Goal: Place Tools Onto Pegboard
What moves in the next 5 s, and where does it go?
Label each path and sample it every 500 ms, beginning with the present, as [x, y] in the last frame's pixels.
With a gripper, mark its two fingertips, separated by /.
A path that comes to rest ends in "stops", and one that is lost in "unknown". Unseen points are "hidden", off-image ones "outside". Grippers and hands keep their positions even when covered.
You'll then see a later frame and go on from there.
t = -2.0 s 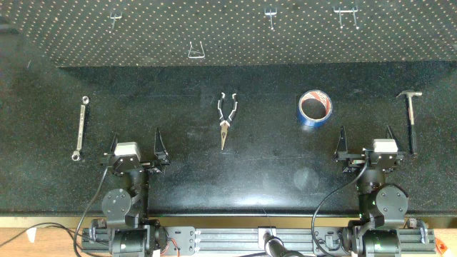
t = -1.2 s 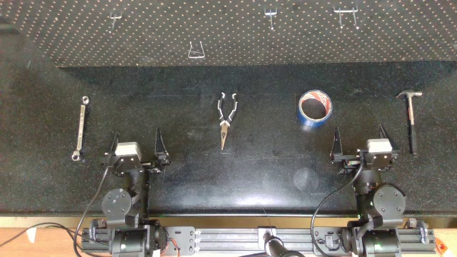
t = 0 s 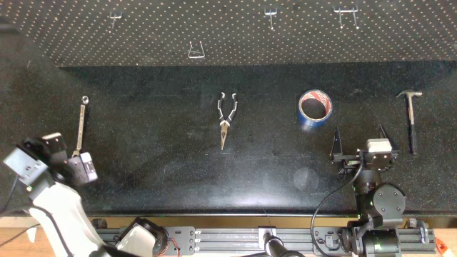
silver wrench: [81, 128] [81, 128] [81, 128] [81, 128] [81, 128] [74, 127] [65, 124] [85, 109] [111, 91] [114, 72] [116, 66]
robot's left gripper: [47, 180]/[85, 167] [63, 129]/[94, 125] [63, 125]/[94, 125] [66, 118]/[97, 117] [68, 120]/[99, 117] [83, 119]/[84, 119] [62, 106]/[63, 106] [58, 77]/[59, 77] [97, 89]/[98, 89] [117, 60]/[118, 60] [117, 52]/[117, 52]

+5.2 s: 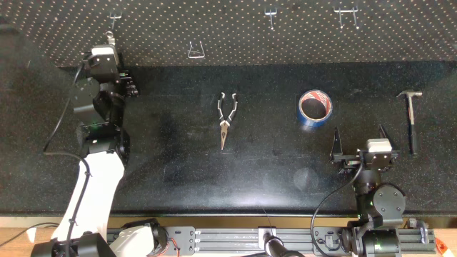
silver wrench: [116, 64] [116, 65] [122, 52] [127, 39] stops
needle-nose pliers: [226, 119] [226, 119] [226, 119] [226, 119] [226, 119] [226, 119] [226, 119] [226, 119] [226, 119] [226, 119] [217, 117]
robot's left gripper: [119, 55]/[120, 55] [119, 56]/[120, 56] [120, 53]/[121, 53] [90, 57]/[128, 52] [160, 116]/[197, 114] [199, 107]/[235, 108] [210, 104]/[242, 104] [211, 108]/[243, 109] [211, 111]/[242, 111] [212, 108]/[243, 108] [219, 108]/[237, 108]

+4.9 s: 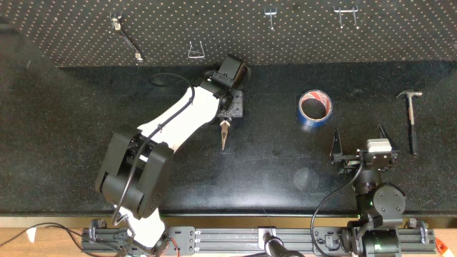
needle-nose pliers: [226, 119] [181, 109] [168, 85] [177, 51] [186, 47] [195, 47] [200, 48] stops
robot's left gripper: [219, 108]/[237, 108] [192, 104]/[211, 103] [165, 44]/[184, 38] [170, 33]/[189, 27] [176, 39]/[194, 34] [167, 46]/[202, 37] [115, 126]/[146, 113] [112, 136]/[144, 124] [130, 131]/[168, 131] stops
robot's right gripper: [336, 125]/[376, 123] [336, 126]/[376, 123] [337, 125]/[376, 123] [337, 125]/[376, 123] [337, 125]/[376, 123] [337, 125]/[376, 123] [337, 125]/[376, 123] [337, 125]/[376, 123] [337, 125]/[376, 123] [337, 125]/[376, 123] [300, 84]/[339, 72]

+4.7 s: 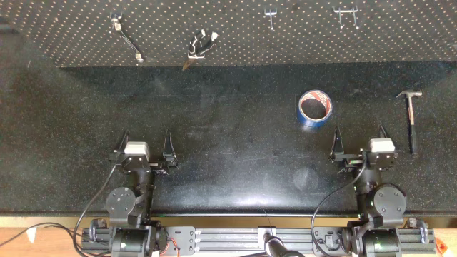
blue tape roll: [314, 109] [314, 109] [314, 109] [314, 109] [306, 97] [289, 67] [279, 51] [275, 46] [272, 38] [268, 31] [270, 29]
robot's right gripper: [337, 124]/[377, 123] [279, 87]/[313, 77] [284, 99]/[318, 95] [283, 108]/[315, 104] [300, 94]/[301, 94] [272, 54]/[274, 54] [255, 47]/[257, 47] [266, 47]/[267, 47] [245, 36]/[246, 36] [251, 33]/[252, 32] [237, 44]/[269, 31]

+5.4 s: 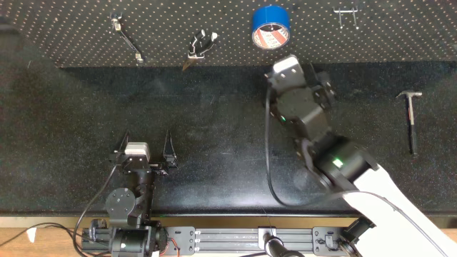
claw hammer: [411, 120] [411, 120] [411, 120] [411, 120] [408, 119] [402, 118] [395, 96] [376, 71] [350, 51] [344, 40] [344, 29]
robot's right gripper: [278, 82]/[316, 68] [366, 98]/[398, 109] [390, 137]/[424, 140] [394, 143]/[427, 141] [402, 141]/[407, 141] [399, 138]/[414, 139] [405, 133]/[407, 134] [369, 86]/[370, 86] [346, 71]/[347, 70] [333, 65]/[355, 62] [341, 83]/[380, 79]

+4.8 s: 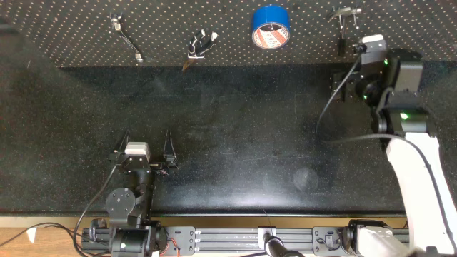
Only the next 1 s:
robot's right gripper: [330, 66]/[367, 61] [345, 103]/[384, 103] [338, 127]/[377, 123]

